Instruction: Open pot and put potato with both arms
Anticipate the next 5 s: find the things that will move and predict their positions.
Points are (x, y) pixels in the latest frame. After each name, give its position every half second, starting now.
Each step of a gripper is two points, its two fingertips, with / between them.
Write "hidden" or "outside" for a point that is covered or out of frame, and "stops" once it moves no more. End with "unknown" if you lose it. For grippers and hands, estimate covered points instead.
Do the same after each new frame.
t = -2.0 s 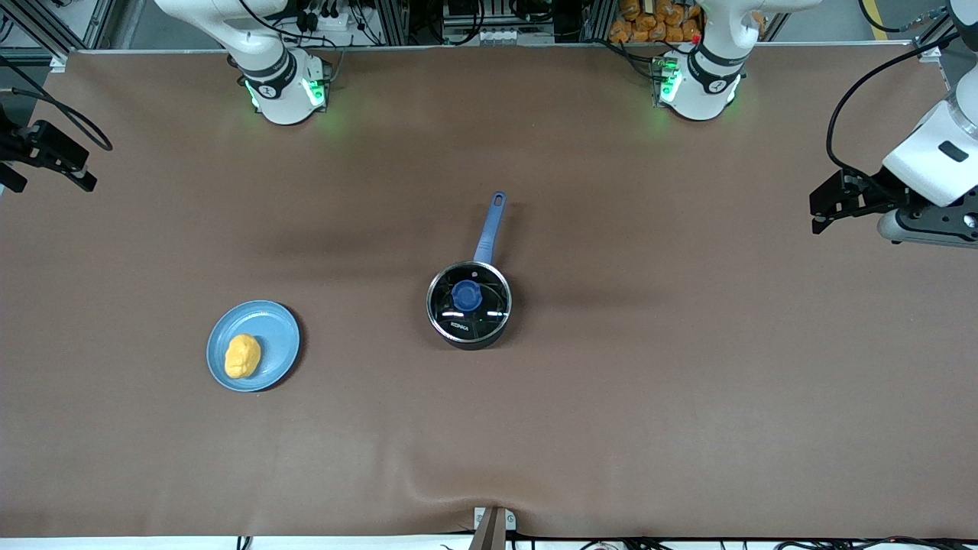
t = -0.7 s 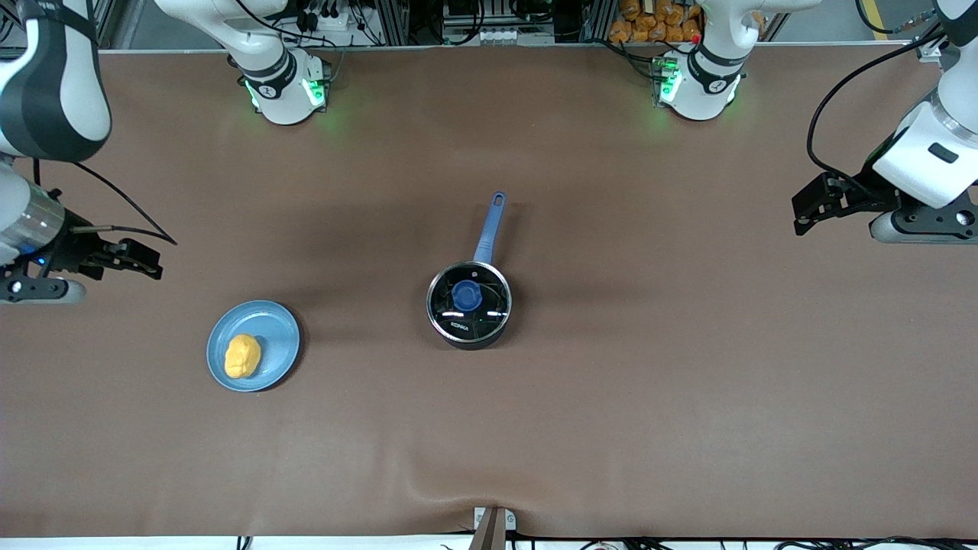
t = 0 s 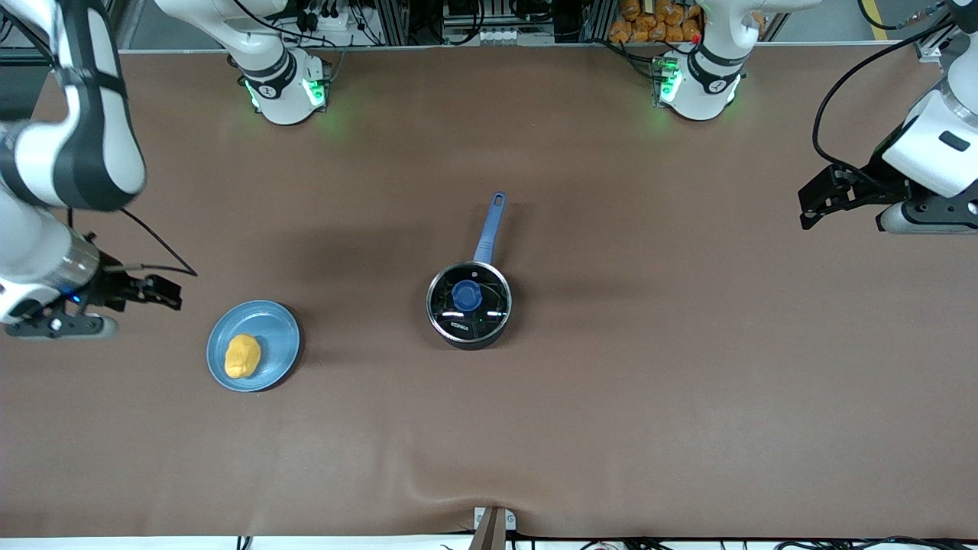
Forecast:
yellow potato: (241, 356) (241, 356) (241, 356) (241, 356) (245, 355) (248, 355) (252, 354) (295, 347) (335, 339) (351, 337) (359, 334)
robot's left gripper: (806, 225)/(875, 225) (799, 227)/(867, 228) (634, 236)/(694, 252) (496, 248)/(547, 255) (448, 269)/(494, 268) (444, 286)/(487, 283) (448, 296)/(491, 292) (451, 303)/(493, 300) (438, 298)/(482, 296) (441, 300)/(484, 298) (447, 302)/(474, 301)
robot's right gripper: (124, 305)/(176, 304) (169, 339)/(214, 338) (193, 355)/(234, 356) (208, 360)/(247, 362) (222, 361)/(245, 363) (232, 363)/(254, 363) (239, 362)/(263, 363) (281, 354)/(305, 355) (329, 344)/(353, 345) (338, 343)/(362, 345) (337, 344)/(362, 347)

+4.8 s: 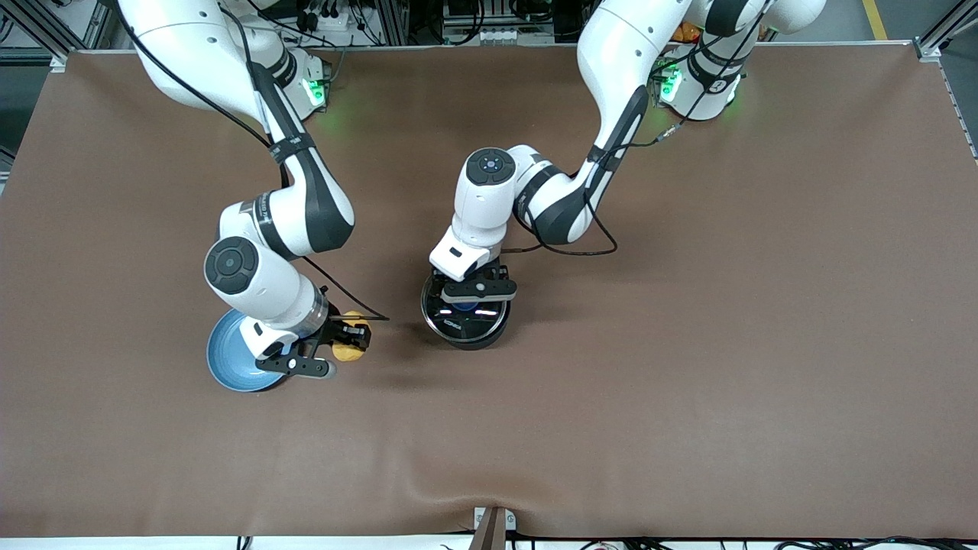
yellow potato: (350, 338) (374, 328) (398, 319) (422, 311) (445, 307) (469, 303) (474, 306) stops
glass lid with blue knob: (465, 301) (505, 303) (545, 306) (586, 304) (629, 296) (671, 289) (676, 302) stops
robot's left gripper: (444, 301)/(480, 300) (449, 298)/(476, 296) (486, 284)/(517, 285) (609, 307)/(639, 306) (666, 289)/(694, 287) (662, 294)/(688, 293) (667, 307)/(691, 305) (663, 309)/(698, 307) (678, 304)/(727, 303) (721, 272)/(779, 280) (760, 268)/(822, 276)
robot's right gripper: (337, 343)/(362, 346) (338, 346)/(362, 349) (355, 342)/(380, 345) (417, 313)/(442, 314) (453, 310)/(477, 310) (455, 312)/(478, 313) (462, 314)/(485, 315) (459, 314)/(486, 315) (451, 318)/(491, 320) (429, 312)/(473, 315) (331, 331)/(383, 334)

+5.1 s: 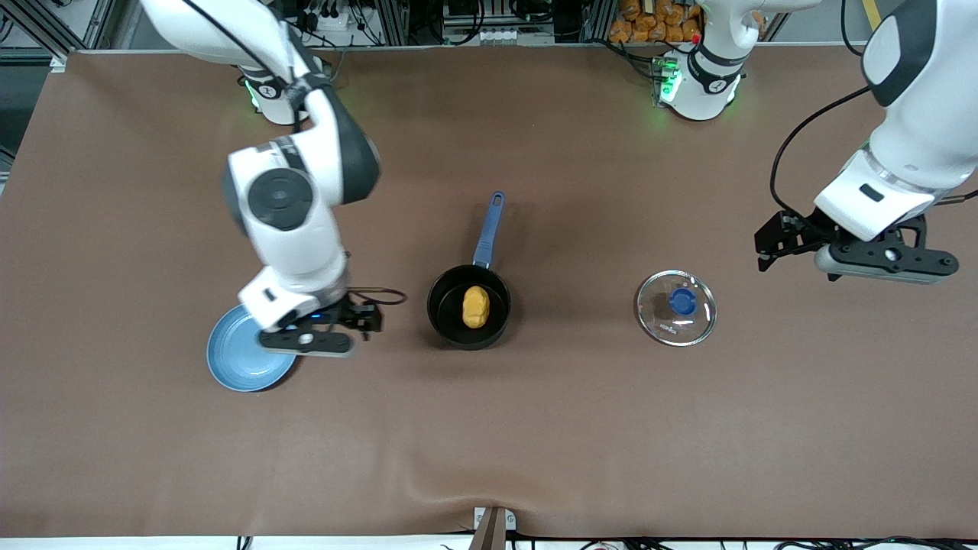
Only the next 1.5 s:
robot's right gripper: (313, 332)/(365, 336) (202, 329)/(259, 336) (95, 299)/(153, 304) (66, 266)/(127, 271)

